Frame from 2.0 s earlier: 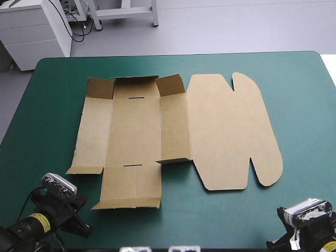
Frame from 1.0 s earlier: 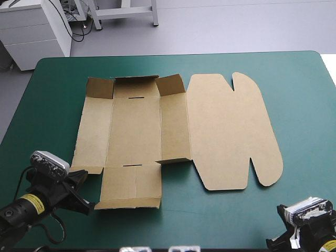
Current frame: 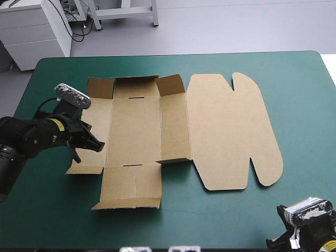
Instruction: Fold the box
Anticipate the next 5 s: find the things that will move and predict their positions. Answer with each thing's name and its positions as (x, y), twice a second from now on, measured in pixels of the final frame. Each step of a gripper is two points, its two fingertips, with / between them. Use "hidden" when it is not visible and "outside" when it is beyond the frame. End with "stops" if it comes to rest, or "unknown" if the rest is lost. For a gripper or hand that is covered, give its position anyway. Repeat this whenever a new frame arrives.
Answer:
brown cardboard box: (177, 135) (177, 135) (177, 135) (177, 135) (177, 135) (177, 135) (178, 135) (178, 135) (180, 135) (184, 131) (190, 125)
left gripper: (91, 126)/(92, 129) (52, 126)/(52, 131) (51, 129)/(51, 134) (58, 132)/(58, 136) (65, 135)/(65, 139) (81, 142)/(77, 145) (95, 148)/(89, 151) (98, 148)/(95, 151) (102, 147)/(101, 150) (108, 139)/(106, 142) (121, 113)/(119, 115)

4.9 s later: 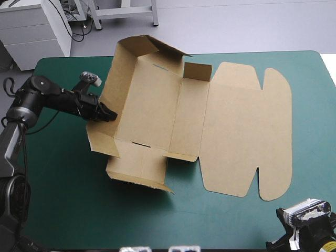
brown cardboard box: (190, 121) (191, 139) (192, 157) (191, 150) (190, 143) (189, 139) stops
left gripper: (117, 115)/(115, 118) (136, 103)/(135, 102) (155, 90)/(154, 87) (159, 89)/(158, 86) (162, 88)/(161, 85) stops
right gripper: (277, 210)/(280, 208) (277, 210)/(280, 208) (277, 210)/(280, 208) (277, 210)/(280, 208) (277, 210)/(280, 208) (280, 196)/(283, 194) (288, 122)/(291, 120) (274, 63)/(277, 61) (257, 60)/(260, 58) (250, 77)/(253, 75) (258, 101)/(262, 99)

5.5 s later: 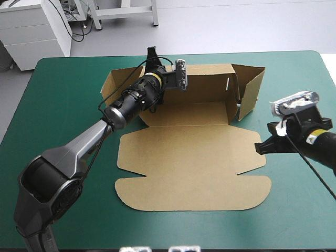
brown cardboard box: (188, 139) (188, 139) (188, 139) (188, 139) (188, 139) (188, 139) (188, 139) (188, 140) (188, 146) (184, 159) (181, 167)
left gripper: (163, 88)/(162, 85) (163, 88)/(162, 85) (163, 88)/(162, 85) (163, 88)/(162, 85) (163, 88)/(162, 85) (163, 88)/(162, 85) (163, 88)/(162, 85) (162, 88)/(162, 85) (159, 92)/(159, 89) (158, 102)/(157, 99) (156, 108)/(156, 104)
right gripper: (268, 125)/(271, 123) (271, 89)/(274, 87) (266, 64)/(269, 61) (251, 62)/(254, 60) (242, 75)/(245, 74) (245, 90)/(248, 88) (253, 112)/(256, 110) (263, 124)/(266, 122) stops

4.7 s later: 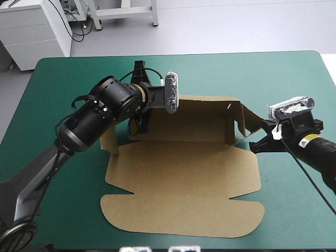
brown cardboard box: (183, 164) (181, 169) (183, 170) (185, 171) stops
left gripper: (157, 106)/(156, 102) (156, 109)/(155, 105) (159, 110)/(158, 107) (161, 111)/(161, 108) (162, 109)/(161, 105) (162, 106)/(162, 103) stops
right gripper: (262, 122)/(265, 120) (261, 123)/(265, 121) (261, 123)/(265, 121) (261, 123)/(265, 121) (264, 106)/(267, 104) (267, 90)/(270, 88) (257, 76)/(260, 74) (249, 82)/(252, 81) (244, 99)/(247, 98) (237, 114)/(240, 113) (230, 130)/(233, 128)

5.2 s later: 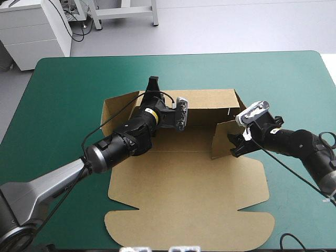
brown cardboard box: (186, 171) (186, 171) (186, 171) (186, 171) (190, 173) (194, 176) (197, 177) (197, 177) (197, 177) (199, 177) (206, 173)
left gripper: (162, 105)/(162, 102) (163, 106)/(162, 103) (163, 107)/(162, 104) (163, 108)/(163, 104) (167, 120)/(167, 112) (171, 131)/(172, 120) (164, 134)/(165, 121) (116, 105)/(118, 99) (69, 76)/(71, 78) (60, 83)/(62, 86) (60, 90)/(62, 92)
right gripper: (227, 135)/(230, 134) (227, 132)/(231, 130) (227, 128)/(232, 126) (227, 125)/(233, 122) (226, 126)/(232, 122) (225, 126)/(231, 123) (225, 127)/(230, 123) (225, 127)/(230, 123) (225, 127)/(230, 123) (227, 126)/(232, 123) (234, 122)/(239, 119)

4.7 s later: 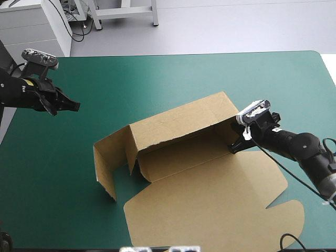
brown cardboard box: (201, 176) (209, 171) (213, 169) (211, 163) (209, 159) (206, 157) (205, 156) (206, 159) (208, 163) (215, 134) (216, 118)
left gripper: (59, 90)/(61, 92) (60, 90)/(62, 92) (60, 90)/(63, 92) (65, 93)/(67, 96) (67, 94)/(69, 98) (67, 94)/(69, 97) (65, 95)/(67, 98) (60, 101)/(62, 104) (55, 110)/(57, 113) (50, 109)/(53, 112) (39, 107)/(41, 110)
right gripper: (228, 126)/(233, 123) (239, 118)/(243, 116) (244, 108)/(249, 106) (236, 101)/(241, 100) (231, 95)/(237, 94) (230, 90)/(239, 89) (229, 103)/(242, 100) (230, 113)/(241, 110) (232, 116)/(238, 114) (258, 92)/(263, 91) (280, 69)/(285, 66)

